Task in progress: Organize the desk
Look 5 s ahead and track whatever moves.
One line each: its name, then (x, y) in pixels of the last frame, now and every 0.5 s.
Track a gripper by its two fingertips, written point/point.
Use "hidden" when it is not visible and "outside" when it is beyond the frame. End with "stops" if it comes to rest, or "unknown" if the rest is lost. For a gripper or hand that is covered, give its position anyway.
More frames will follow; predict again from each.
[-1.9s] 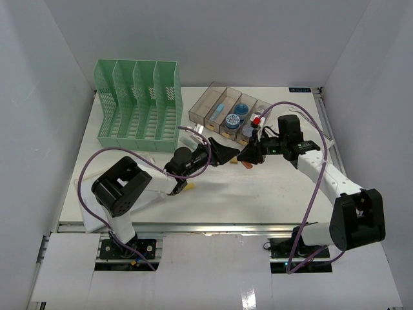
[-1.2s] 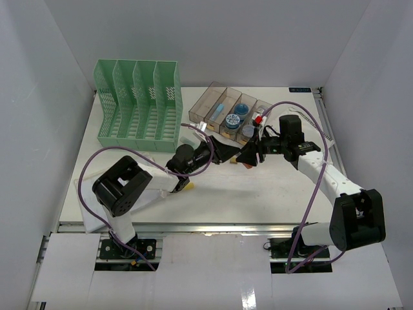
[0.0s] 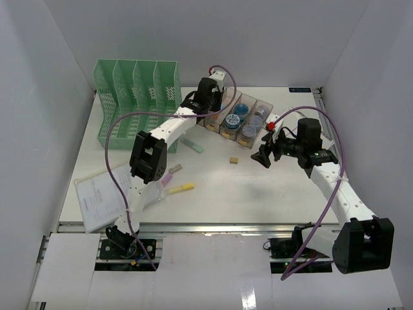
orange highlighter: (216, 112) hidden (223, 118) stops
yellow highlighter: (180, 189) (180, 189) (180, 189) (180, 189) (180, 189) (181, 190) (215, 167) (226, 158) (229, 153) (230, 148) (227, 138)
robot's left gripper: (215, 101)/(220, 103) (211, 105)/(227, 110) (190, 116)/(208, 124) (146, 147)/(168, 152) (129, 148)/(153, 148) (140, 151)/(161, 151) (180, 166)/(192, 160) (214, 150)/(222, 142) (226, 145)/(231, 141) (227, 140)/(229, 139) (216, 104)/(219, 104)
robot's right gripper: (251, 156)/(261, 139) (250, 159)/(260, 142) (238, 192)/(236, 171) (196, 195)/(190, 174) (189, 194)/(185, 177) (191, 190)/(189, 185) (223, 169)/(223, 164) (232, 164)/(234, 159) (231, 160)/(233, 156) (230, 157)/(235, 151) (238, 164)/(245, 147)

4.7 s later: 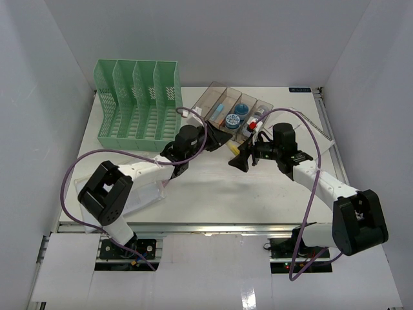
yellow highlighter: (230, 146) (225, 134) (220, 121) (217, 113) (220, 116) stops
green highlighter: hidden hidden hidden (192, 145) (192, 145) (192, 145) (192, 145) (191, 146) (187, 150) (184, 152) (184, 152)
robot's left gripper: (228, 135)/(230, 134) (214, 91)/(217, 91) (214, 102)/(217, 103) (214, 103)/(220, 105) (210, 104)/(225, 108) (196, 115)/(206, 114) (190, 140)/(199, 135) (192, 141)/(202, 136) (191, 144)/(202, 141) (186, 151)/(202, 152) (180, 149)/(196, 152)
robot's right gripper: (228, 162)/(237, 149) (241, 163)/(247, 146) (243, 162)/(250, 145) (243, 162)/(250, 145) (245, 161)/(252, 145) (248, 160)/(255, 143) (249, 159)/(257, 143) stops

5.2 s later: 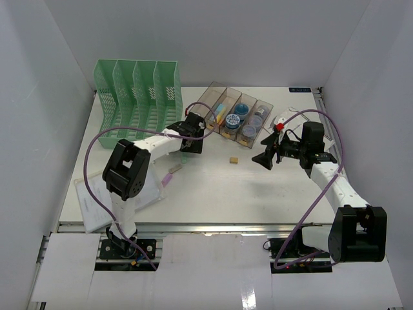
green highlighter: (185, 152) (187, 152) (190, 152) (199, 155) hidden hidden hidden (221, 116) stops
robot's left gripper: (180, 148)/(195, 150) (181, 151)/(193, 152) (183, 152)/(193, 153) (194, 153)/(199, 154) (217, 122)/(222, 124) (222, 109)/(227, 111) (215, 106)/(228, 112) (200, 118)/(217, 127) (139, 149)/(162, 156) (112, 154)/(138, 154) (113, 155)/(138, 154)
robot's right gripper: (252, 158)/(260, 142) (252, 158)/(261, 143) (253, 158)/(262, 143) (254, 158)/(262, 142) (254, 157)/(263, 141) (257, 157)/(265, 141) (257, 157)/(265, 141) (243, 176)/(244, 156) (194, 187)/(181, 169) (173, 189)/(160, 174) (169, 187)/(164, 179)

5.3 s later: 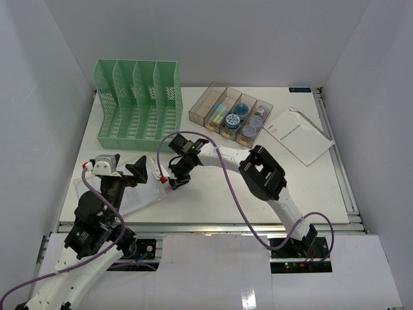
pink highlighter: (170, 188) (196, 177) (224, 165) (224, 151) (223, 149) (223, 147) (224, 145) (220, 131) (216, 114) stops
robot's left gripper: (120, 153)/(145, 155) (158, 153)/(178, 155) (191, 160)/(202, 152) (209, 147)/(216, 140) (216, 145)/(220, 140) (220, 146)/(223, 142) (224, 144)/(226, 143) (223, 132)/(225, 131) (214, 100)/(217, 100) (207, 110)/(220, 111) (204, 111)/(219, 113)
robot's right gripper: (173, 190)/(170, 185) (208, 195)/(206, 191) (231, 170)/(232, 166) (225, 154)/(227, 152) (224, 151)/(226, 149) (225, 150)/(228, 148) (226, 150)/(229, 147) (236, 151)/(245, 137) (244, 149)/(253, 133) (244, 159)/(248, 141) (238, 177)/(239, 157)

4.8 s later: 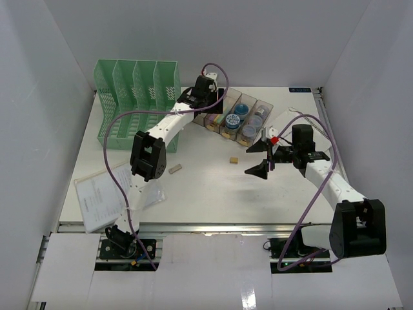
robot's left gripper: (207, 108)/(222, 109) (191, 129)/(206, 135) (181, 149)/(195, 158) (180, 145)/(194, 155) (188, 150)/(200, 161) (203, 162)/(211, 176) (220, 156)/(228, 175) (225, 148)/(235, 166) (229, 148)/(236, 161) (231, 149)/(236, 157) (230, 149)/(235, 156)
robot's right gripper: (243, 171)/(245, 151) (234, 185)/(232, 164) (231, 171)/(231, 153) (233, 168)/(233, 156) (231, 164)/(231, 161) (228, 163)/(229, 160) (228, 158)/(228, 157) (227, 157)/(227, 156) (226, 154)/(226, 154) stops

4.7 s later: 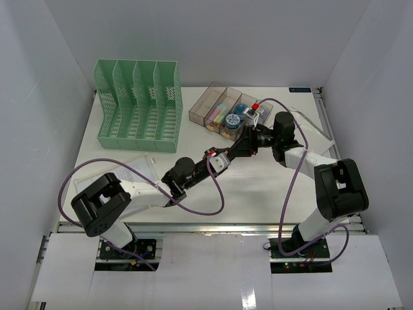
robot's left gripper: (230, 149)/(235, 157) (226, 150)/(231, 158) (206, 115)/(214, 120) (212, 103)/(218, 104) (210, 103)/(216, 103) (203, 104)/(210, 104) (201, 104)/(212, 105) (209, 107)/(221, 109) (177, 130)/(192, 139) (131, 150)/(152, 156) (130, 151)/(152, 155)
robot's right gripper: (227, 154)/(226, 152) (229, 156)/(230, 152) (243, 152)/(249, 141) (246, 154)/(252, 142) (247, 154)/(253, 142) (247, 155)/(253, 142) (247, 155)/(253, 142) (245, 171)/(247, 153) (220, 190)/(210, 170) (188, 177)/(181, 162) (180, 174)/(177, 162)

